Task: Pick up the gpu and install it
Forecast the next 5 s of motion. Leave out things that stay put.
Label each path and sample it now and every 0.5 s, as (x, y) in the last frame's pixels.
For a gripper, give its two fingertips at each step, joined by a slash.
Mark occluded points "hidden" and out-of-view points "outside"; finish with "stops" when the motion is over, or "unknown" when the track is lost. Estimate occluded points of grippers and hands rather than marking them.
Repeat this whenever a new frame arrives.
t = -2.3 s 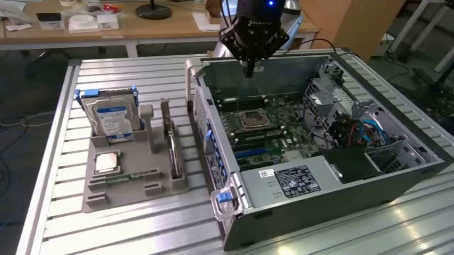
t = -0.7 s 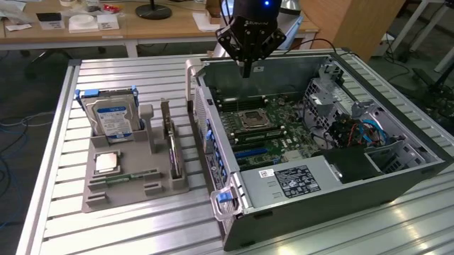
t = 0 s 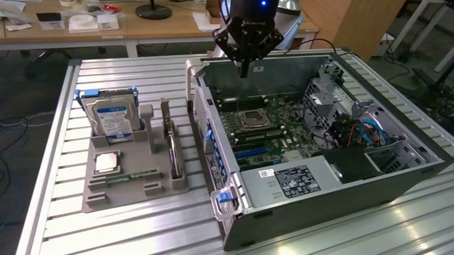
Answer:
gripper: (241, 75)/(241, 75) (239, 75)/(239, 75) (238, 75)/(238, 75) (235, 76)/(235, 76) (234, 76)/(233, 76) (233, 76)/(233, 76) (232, 76)/(232, 76) (229, 76)/(229, 76) (226, 77)/(225, 77) (223, 77)/(222, 77) (219, 77)/(219, 77)

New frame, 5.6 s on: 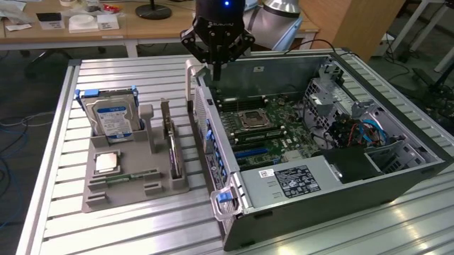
gripper: (214, 78)/(214, 78) (212, 78)/(211, 78) (209, 78)/(209, 78) (207, 78)/(206, 79) (204, 79)/(203, 79) (200, 79)/(200, 79) (197, 79)/(197, 79) (194, 80)/(194, 80) (192, 80)/(191, 80) stops

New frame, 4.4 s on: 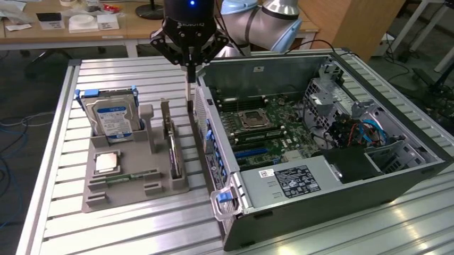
gripper: (191, 80)/(190, 80) (190, 80)/(190, 80) (189, 80)/(189, 80) (188, 80)/(188, 80) (185, 80)/(185, 81) (182, 81)/(182, 81) (180, 81)/(179, 81) (177, 81)/(177, 81) (175, 81)/(174, 82) (172, 82)/(171, 82) (169, 82)/(169, 82)

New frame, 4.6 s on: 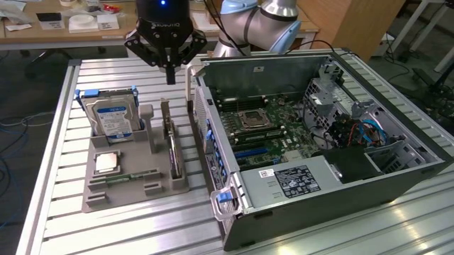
gripper: (171, 82)/(171, 82) (169, 82)/(168, 82) (169, 82)/(168, 82) (169, 82)/(168, 82) (169, 84)/(169, 84) (169, 85)/(169, 85) (169, 87)/(169, 87) (170, 88)/(169, 88) (170, 90)/(170, 90) stops

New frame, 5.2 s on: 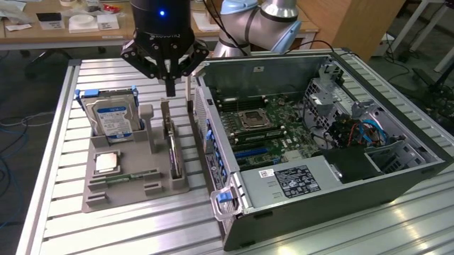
gripper: (171, 94)/(170, 94) (171, 94)/(170, 94) (171, 94)/(171, 94) (171, 96)/(171, 96) (171, 98)/(171, 98) (172, 98)/(171, 98) (172, 98)/(171, 99) (171, 100)/(171, 100) (171, 100)/(171, 100) (170, 101)/(169, 101) (167, 103)/(167, 103)

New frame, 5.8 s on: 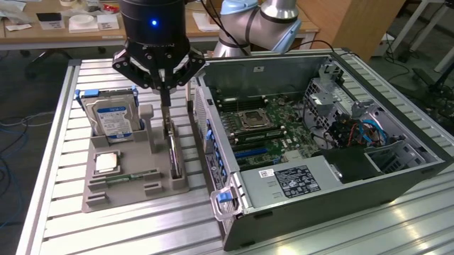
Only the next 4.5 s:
gripper: (166, 104)/(166, 104) (166, 104)/(166, 104) (166, 104)/(166, 104) (167, 104)/(165, 104) (172, 103)/(159, 104) (178, 102)/(154, 104) stops

